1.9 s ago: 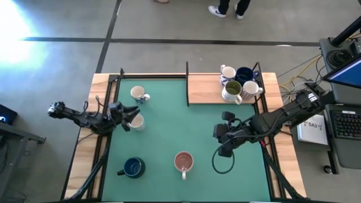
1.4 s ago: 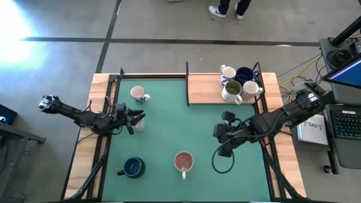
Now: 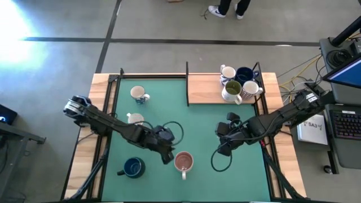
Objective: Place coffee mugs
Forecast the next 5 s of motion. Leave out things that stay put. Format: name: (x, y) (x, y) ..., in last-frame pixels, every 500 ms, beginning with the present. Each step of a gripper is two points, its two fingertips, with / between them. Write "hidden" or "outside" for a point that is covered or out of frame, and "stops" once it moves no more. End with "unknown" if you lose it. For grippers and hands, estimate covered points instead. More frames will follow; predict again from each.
white mug with pink interior: (183, 163) (183, 163) (181, 162) (184, 153) (193, 140) (201, 136) (202, 133) (201, 133) (199, 133) (201, 130) (204, 127)
robot's left gripper: (173, 145)/(175, 150) (176, 152)/(178, 156) (179, 150)/(180, 153) (184, 144)/(184, 144) (196, 129)/(196, 129) (205, 126)/(205, 126) (207, 123)/(206, 124) (197, 120)/(197, 123) (198, 122)/(198, 123) (204, 120)/(204, 120) (208, 118)/(207, 119)

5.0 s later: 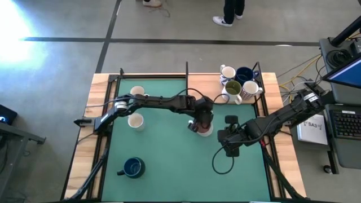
white mug with pink interior: (204, 127) (203, 127) (203, 126) (203, 125) (203, 125) (204, 124) (205, 122) (208, 109) (212, 92) (211, 90) (211, 89)
robot's left gripper: (208, 118)/(207, 119) (208, 115)/(208, 119) (203, 122)/(202, 126) (182, 124)/(183, 128) (174, 121)/(175, 125) stops
robot's right gripper: (223, 137)/(223, 135) (223, 137)/(223, 135) (220, 129)/(219, 127) (213, 131)/(212, 130) (210, 134)/(208, 131) (209, 129)/(208, 127) (212, 131)/(212, 130) (208, 116)/(208, 116) (210, 98)/(210, 98) (210, 95)/(210, 94) (208, 93)/(209, 90)

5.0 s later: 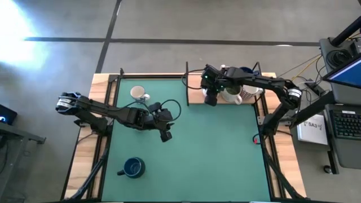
white mug with pink interior: (211, 89) (212, 90) (212, 90) (212, 86) (212, 81) (212, 79) stops
robot's right gripper: (208, 93)/(209, 90) (213, 97)/(213, 94) (213, 96)/(213, 95) (212, 90)/(212, 89) (212, 84)/(212, 83) (211, 82)/(211, 81) (211, 81)/(211, 80) (210, 80)/(210, 79) (210, 85)/(211, 84) stops

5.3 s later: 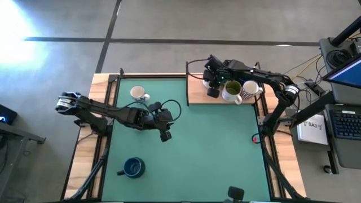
robot's left gripper: (172, 119)/(174, 122) (168, 120)/(169, 123) (142, 123)/(144, 126) (139, 123)/(141, 126) (142, 126)/(143, 127) (156, 128)/(156, 128) (180, 132)/(180, 132) (190, 128)/(190, 128) (193, 122)/(193, 122) (191, 122)/(191, 123) (191, 121)/(192, 125)
robot's right gripper: (210, 85)/(210, 84) (210, 91)/(211, 90) (210, 105)/(210, 104) (209, 113)/(209, 112) (212, 115)/(212, 114) (215, 116)/(215, 115) (217, 121)/(217, 120) (220, 124)/(220, 123) (219, 125)/(219, 124) (218, 125)/(218, 124) (216, 125)/(216, 124)

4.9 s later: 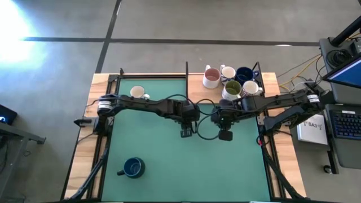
pale mug with white interior: hidden hidden (191, 116) (191, 116) (191, 116) hidden (202, 94) (200, 90) (197, 84) (197, 80) (197, 80)
robot's left gripper: (191, 121)/(191, 125) (182, 123)/(183, 128) (163, 128)/(165, 132) (156, 130)/(157, 134) (156, 129)/(157, 133) (156, 128)/(158, 132) (156, 127)/(158, 131) (157, 126)/(159, 129) (159, 123)/(161, 127) (160, 120)/(162, 124) (159, 120)/(161, 123)
robot's right gripper: (217, 125)/(217, 124) (209, 125)/(209, 124) (201, 126)/(201, 125) (193, 125)/(192, 119) (195, 123)/(195, 120) (200, 120)/(200, 119) (202, 104)/(202, 103) (202, 93)/(202, 92) (199, 90)/(199, 89) stops

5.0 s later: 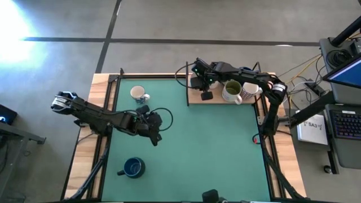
robot's left gripper: (159, 120)/(161, 123) (159, 119)/(161, 123) (159, 119)/(161, 123) (159, 119)/(161, 123) (159, 119)/(161, 123) (159, 119)/(161, 123) (159, 119)/(161, 123) (159, 119)/(161, 123) (150, 112)/(153, 115) (148, 129)/(150, 133) (133, 150)/(135, 153)
robot's right gripper: (198, 87)/(198, 87) (197, 84)/(197, 81) (198, 83)/(197, 82) (198, 84)/(198, 83) (198, 81)/(198, 80) (197, 80)/(197, 79) (197, 80)/(197, 79) (199, 80)/(199, 76) (206, 97)/(206, 94) (212, 124)/(212, 121) (217, 140)/(217, 136)

